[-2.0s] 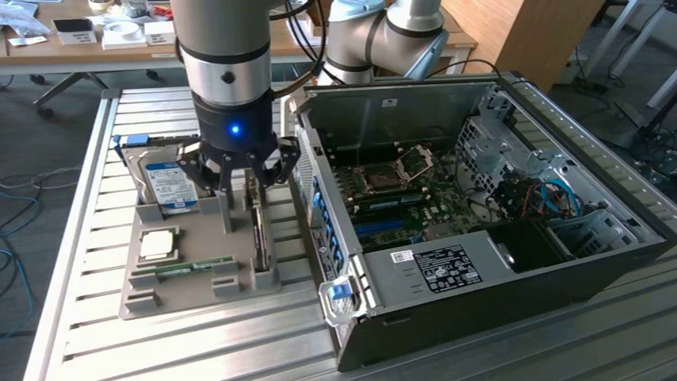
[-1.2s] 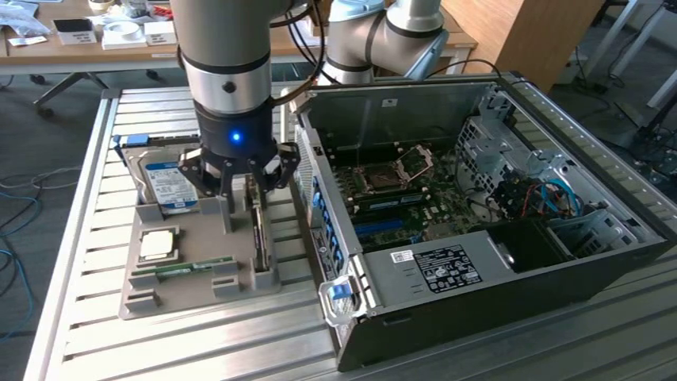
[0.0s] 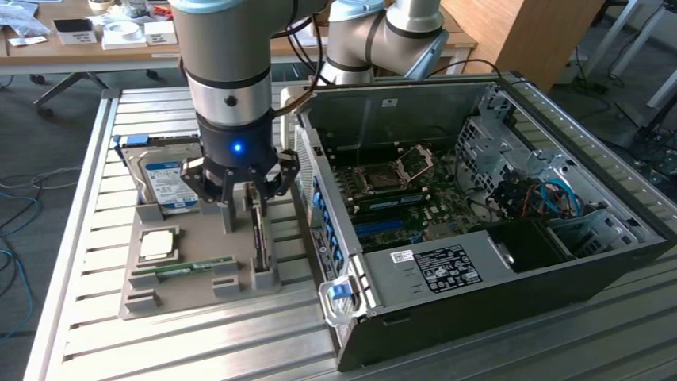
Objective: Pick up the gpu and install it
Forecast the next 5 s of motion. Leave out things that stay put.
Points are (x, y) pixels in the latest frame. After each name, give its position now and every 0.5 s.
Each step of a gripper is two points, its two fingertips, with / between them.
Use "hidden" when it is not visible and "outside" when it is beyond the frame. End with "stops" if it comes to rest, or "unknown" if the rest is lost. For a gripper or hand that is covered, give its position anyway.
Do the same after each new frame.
gripper: (264, 212)/(236, 215) (264, 215)/(236, 217) (264, 216)/(236, 219) (264, 216)/(237, 219) (266, 217)/(239, 220) (267, 219)/(240, 222) (268, 222)/(241, 225) (269, 223)/(243, 226) (271, 224)/(244, 227) stops

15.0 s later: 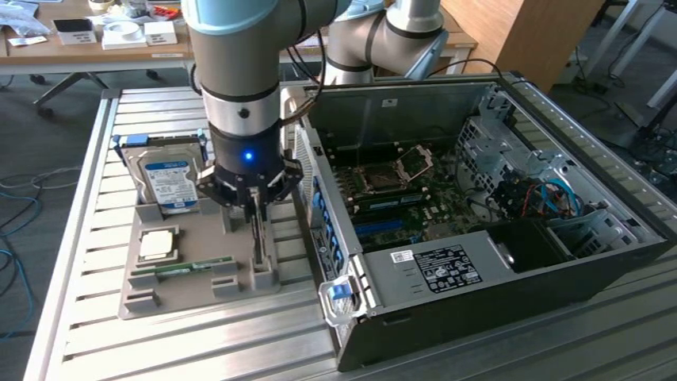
graphics card: (256, 221) (255, 214) (254, 207) (253, 199) (252, 191) (252, 182) (251, 174) (250, 167) (250, 161) (249, 154) (248, 149)
gripper: (263, 216)/(251, 218) (262, 209)/(250, 210) (261, 200)/(249, 202) (260, 191)/(247, 192) (260, 182)/(246, 183) (259, 172)/(245, 174) (258, 164)/(244, 166) (258, 158)/(243, 159) (257, 151)/(242, 152) (256, 144)/(241, 145) (256, 137)/(241, 138)

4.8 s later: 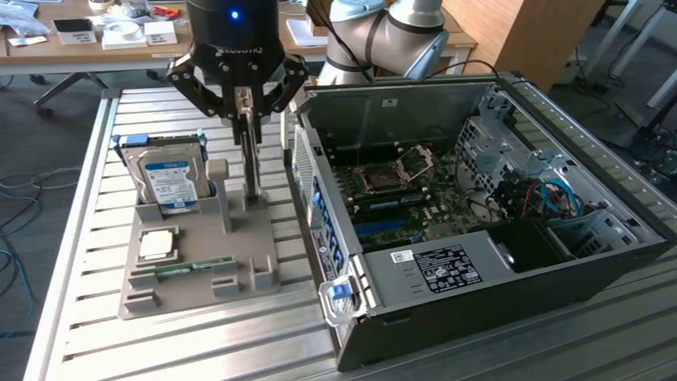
graphics card: (249, 150) (248, 146) (247, 142) (247, 138) (247, 134) (252, 134) (256, 133) (261, 133) (266, 132) (272, 132) (278, 131)
gripper: (256, 140)/(241, 141) (255, 133)/(240, 134) (255, 128)/(239, 129) (255, 126)/(239, 127) (255, 126)/(239, 127) (257, 126)/(241, 127) (261, 126)/(246, 127) (266, 125)/(251, 126) (272, 125)/(257, 126) (277, 124)/(262, 125) (283, 123)/(268, 124)

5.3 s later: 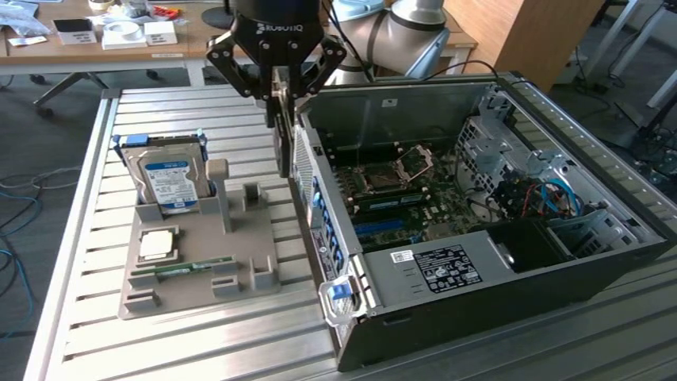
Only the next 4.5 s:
graphics card: (281, 131) (290, 130) (299, 129) (308, 128) (318, 127) (329, 126) (340, 125) (350, 124) (361, 123) (370, 122)
gripper: (287, 123)/(272, 124) (294, 122)/(280, 123) (302, 121)/(288, 122) (311, 120)/(297, 121) (321, 119)/(307, 120) (330, 117)/(316, 118) (340, 117)/(326, 117) (350, 115)/(336, 116) (360, 114)/(347, 115) (368, 113)/(355, 114)

